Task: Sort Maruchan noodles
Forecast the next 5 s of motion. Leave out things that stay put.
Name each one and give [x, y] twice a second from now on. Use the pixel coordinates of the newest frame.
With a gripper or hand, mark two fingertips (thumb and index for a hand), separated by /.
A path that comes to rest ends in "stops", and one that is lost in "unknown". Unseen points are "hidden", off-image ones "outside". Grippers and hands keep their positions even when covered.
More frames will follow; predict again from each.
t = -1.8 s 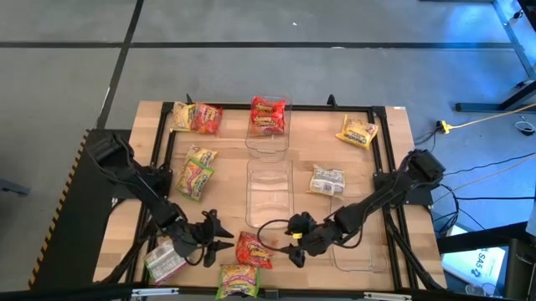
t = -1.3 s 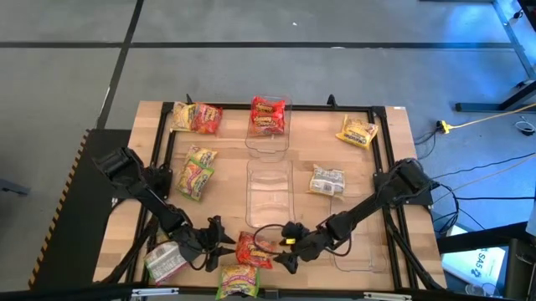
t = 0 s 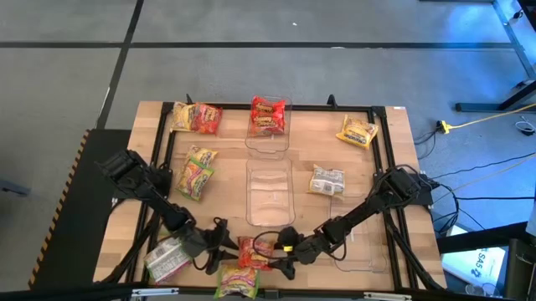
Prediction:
red noodle packet: [255, 253] [253, 253] [253, 253] [250, 253] [248, 253] [245, 255] [241, 260] [238, 271] [250, 248] [265, 189] [261, 178]
robot's left gripper: [239, 252]/[238, 259] [234, 254]/[232, 261] [233, 250]/[232, 258] [236, 246]/[235, 253] [239, 245]/[238, 253] [240, 247]/[239, 255] [238, 249]/[236, 257] [229, 242]/[227, 250] [232, 222]/[231, 231] [237, 203]/[237, 214] [228, 186]/[229, 197]
robot's right gripper: [267, 265]/[270, 249] [272, 267]/[274, 250] [272, 263]/[279, 251] [269, 257]/[279, 251] [261, 254]/[271, 251] [247, 258]/[255, 250] [246, 261]/[248, 255] [243, 274]/[243, 270] [259, 249]/[259, 244] [274, 197]/[275, 192] [264, 179]/[266, 175]

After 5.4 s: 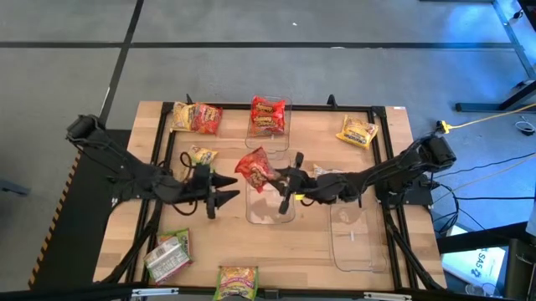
red noodle packet: [257, 170] [256, 169] [255, 169] [254, 168] [254, 168] [255, 166] [255, 163] [253, 160] [250, 157] [248, 158] [242, 160]
robot's left gripper: [238, 180]/[240, 191] [244, 171]/[246, 181] [241, 167]/[243, 179] [230, 159]/[230, 171] [226, 156]/[225, 167] [235, 151]/[233, 163] [241, 157]/[241, 171] [245, 159]/[244, 175] [245, 153]/[248, 168] [246, 156]/[248, 165] [238, 157]/[239, 166]
robot's right gripper: [262, 177]/[264, 172] [258, 179]/[259, 174] [258, 180]/[259, 175] [258, 178]/[259, 173] [258, 178]/[259, 172] [258, 176]/[260, 171] [258, 173]/[260, 168] [255, 172]/[257, 167] [253, 167]/[255, 162] [252, 166]/[254, 161] [265, 182]/[271, 165]

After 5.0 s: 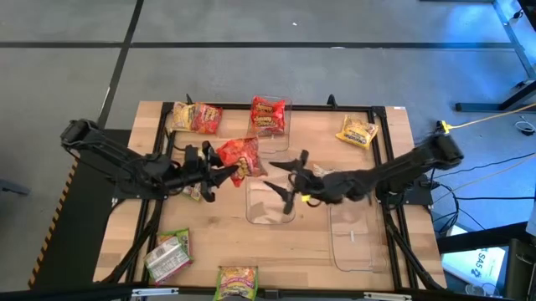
red noodle packet: [242, 160] [243, 148] [252, 121] [265, 114] [270, 121] [270, 125] [268, 128] stops
human hand: outside outside outside [234, 295]/[238, 285] [235, 294]/[239, 284] [241, 292]/[244, 281] [243, 292]/[246, 280] [239, 293]/[243, 282] [234, 294]/[238, 283] outside [181, 293]/[157, 286]
robot's left gripper: [238, 157]/[239, 166] [239, 147]/[242, 155] [248, 115]/[251, 122] [264, 114]/[264, 121] [265, 125]/[263, 131] [267, 128]/[266, 134] [271, 120]/[268, 129] [270, 118]/[268, 127] [252, 105]/[254, 115] [211, 104]/[218, 111] [193, 110]/[204, 115]
robot's right gripper: [265, 182]/[271, 165] [291, 181]/[296, 168] [290, 164]/[293, 153] [294, 180]/[296, 170] [293, 183]/[296, 173] [292, 183]/[294, 173] [291, 184]/[293, 175] [291, 185]/[293, 175] [291, 186]/[293, 176] [291, 184]/[293, 174] [292, 176]/[293, 165]

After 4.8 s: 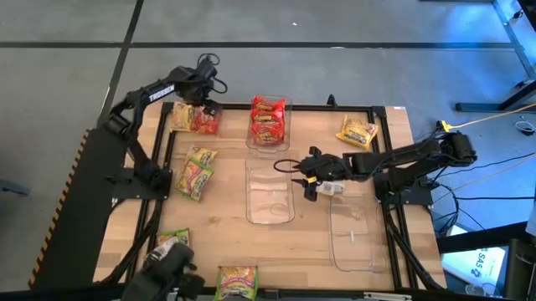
red noodle packet: [207, 119] [210, 120] [216, 124] [218, 126] [220, 127] [219, 121] [229, 129] [245, 148] [250, 147] stops
human hand: outside [183, 292]/[158, 284] [187, 292]/[161, 283] [187, 295]/[166, 287] [188, 297]/[170, 290] outside outside outside outside outside outside
robot's left gripper: [198, 106]/[208, 111] [200, 116]/[211, 119] [209, 120]/[219, 122] [214, 123]/[219, 124] [219, 124]/[220, 124] [218, 115]/[220, 116] [225, 122]/[226, 123] [241, 140]/[242, 141] [245, 141]/[246, 142] [246, 146]/[247, 147] [245, 144]/[248, 150]
robot's right gripper: [291, 179]/[293, 169] [292, 174]/[293, 164] [294, 176]/[295, 166] [292, 175]/[293, 164] [290, 176]/[290, 165] [290, 176]/[290, 165] [283, 171]/[286, 157] [270, 166]/[274, 150] [252, 161]/[260, 145] [247, 152]/[252, 142] [248, 150]/[251, 144]

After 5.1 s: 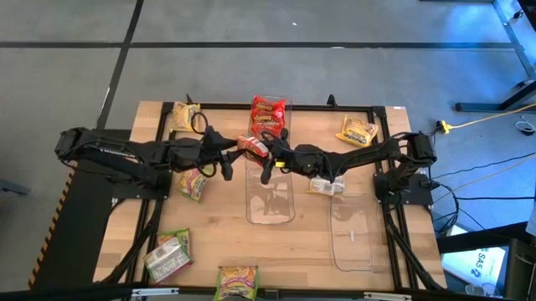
red noodle packet: [252, 147] [252, 147] [258, 133] [270, 129] [275, 131] [275, 135] [275, 139] [268, 140] stops
robot's left gripper: [243, 141]/[246, 148] [223, 143]/[226, 151] [223, 156]/[226, 163] [222, 158]/[225, 166] [223, 158]/[226, 165] [222, 156]/[226, 163] [223, 154]/[226, 161] [223, 154]/[227, 161] [230, 160]/[232, 168] [235, 175]/[237, 182] [214, 168]/[218, 175]
robot's right gripper: [247, 151]/[250, 144] [247, 148]/[250, 141] [253, 136]/[255, 129] [261, 126]/[262, 119] [267, 130]/[268, 125] [268, 141]/[269, 136] [267, 142]/[268, 137] [265, 142]/[266, 131] [302, 165]/[303, 152] [311, 174]/[314, 163] [304, 175]/[306, 163]

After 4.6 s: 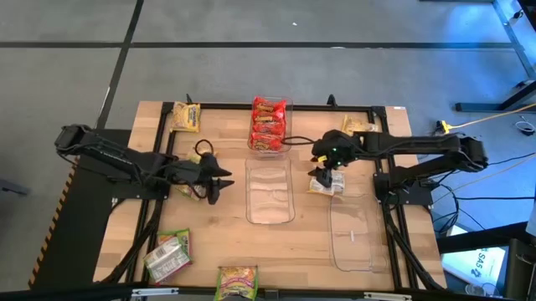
yellow noodle packet: [198, 161] [198, 161] [198, 161] [198, 161] [198, 162] [198, 162] [206, 156] [215, 150] [222, 143] [228, 135] [232, 128]
robot's left gripper: [232, 175]/[234, 183] [212, 163]/[216, 170] [204, 146]/[210, 152] [205, 154]/[211, 159] [203, 155]/[209, 162] [204, 157]/[207, 161] [211, 155]/[211, 156] [214, 146]/[214, 146] [224, 136]/[224, 136] [230, 135]/[230, 135] [232, 126]/[232, 126]
robot's right gripper: [308, 175]/[311, 163] [304, 175]/[306, 163] [304, 176]/[306, 164] [304, 176]/[306, 164] [303, 175]/[305, 163] [302, 175]/[304, 163] [302, 174]/[304, 162] [297, 169]/[300, 157] [276, 164]/[280, 150] [264, 162]/[268, 148] [250, 156]/[256, 143]

